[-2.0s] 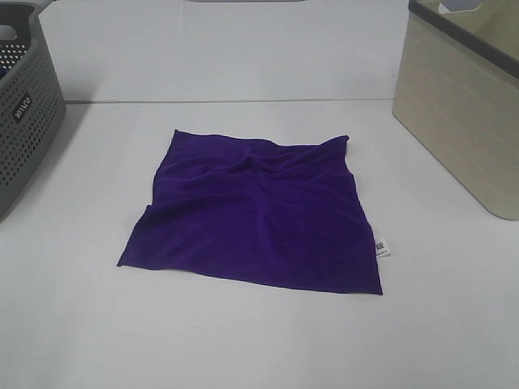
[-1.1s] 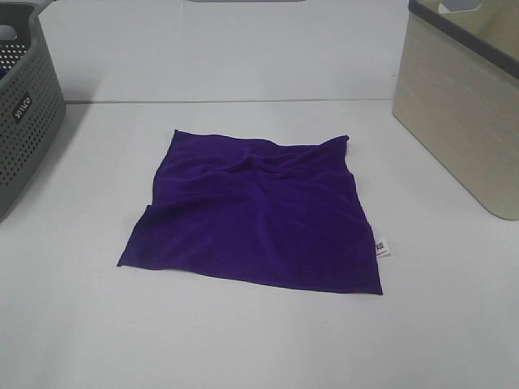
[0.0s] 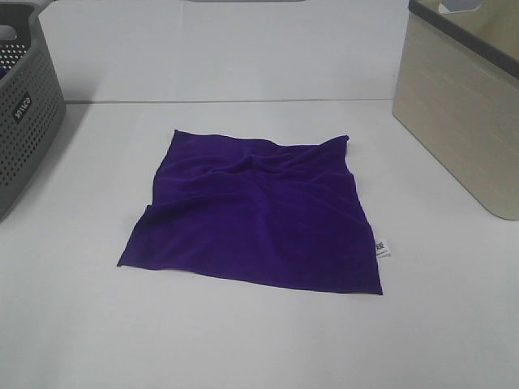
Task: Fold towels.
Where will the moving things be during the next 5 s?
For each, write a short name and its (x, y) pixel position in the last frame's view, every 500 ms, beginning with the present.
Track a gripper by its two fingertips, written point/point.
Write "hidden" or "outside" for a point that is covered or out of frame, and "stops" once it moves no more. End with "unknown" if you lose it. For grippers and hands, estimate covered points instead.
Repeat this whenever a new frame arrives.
left gripper: outside outside outside outside (6, 211)/(0, 219) (108, 229)/(59, 233) (128, 231)/(85, 233) (133, 239)/(93, 243) (135, 234)/(93, 243) (148, 235)/(104, 243) (198, 245)/(148, 245)
right gripper: outside outside outside outside (472, 210)/(517, 223) (410, 198)/(458, 222) (421, 221)/(464, 257) (417, 234)/(462, 272) (401, 233)/(442, 275) (356, 240)/(395, 276) (331, 248)/(363, 268)

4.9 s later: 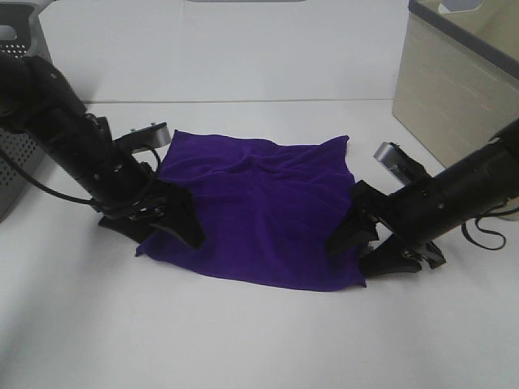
purple towel: (257, 212) (258, 216) (259, 219) (258, 227) (255, 227) (251, 214) stops
left gripper: (200, 243)/(148, 243) (186, 258)/(151, 259) (172, 274)/(155, 275) (155, 278)/(146, 279) (148, 268)/(139, 270) (157, 221)/(149, 223) (173, 191)/(165, 193) (181, 195)/(173, 196) (182, 200)/(147, 189) (164, 186)/(115, 182) (142, 172)/(98, 185)
right gripper: (328, 247)/(362, 268) (347, 252)/(370, 267) (365, 257)/(377, 265) (381, 255)/(389, 260) (386, 238)/(392, 244) (364, 190)/(370, 194) (348, 168)/(354, 172) (344, 176)/(350, 180) (333, 176)/(365, 181) (334, 159)/(384, 164) (344, 140)/(398, 147)

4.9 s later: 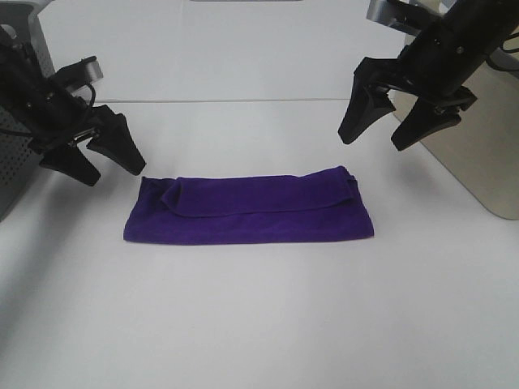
purple towel: (251, 210) (251, 210) (260, 210) (282, 210) (249, 208) (224, 211) (259, 216) (272, 215) stops
left gripper: (139, 169)/(94, 182) (149, 178)/(107, 196) (186, 188)/(140, 205) (219, 204)/(188, 210) (174, 197)/(167, 198) (169, 185)/(162, 188) (247, 188)/(239, 190) (314, 191)/(281, 186) (253, 157)/(211, 145) (197, 127)/(149, 111) outside
right gripper: (344, 139)/(397, 146) (346, 141)/(399, 149) (348, 145)/(402, 154) (352, 152)/(405, 160) (354, 153)/(409, 161) (359, 141)/(414, 150) (370, 107)/(426, 116) (369, 98)/(426, 110) (373, 100)/(431, 110) (398, 95)/(450, 103) (505, 62)/(517, 69)

